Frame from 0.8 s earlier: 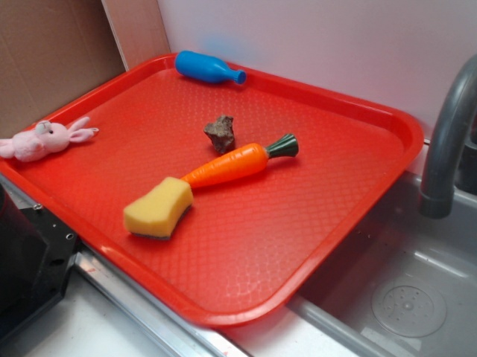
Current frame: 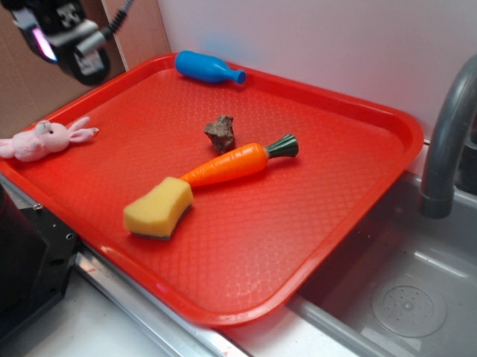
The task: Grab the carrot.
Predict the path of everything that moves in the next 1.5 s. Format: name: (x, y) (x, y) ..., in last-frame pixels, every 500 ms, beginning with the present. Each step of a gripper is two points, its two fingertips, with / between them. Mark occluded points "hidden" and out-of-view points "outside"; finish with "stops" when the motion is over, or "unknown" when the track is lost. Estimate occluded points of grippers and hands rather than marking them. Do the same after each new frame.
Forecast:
robot's right gripper: (78, 68)/(109, 82) (158, 120)/(191, 144) (200, 157)/(229, 187) (248, 164)/(268, 188)

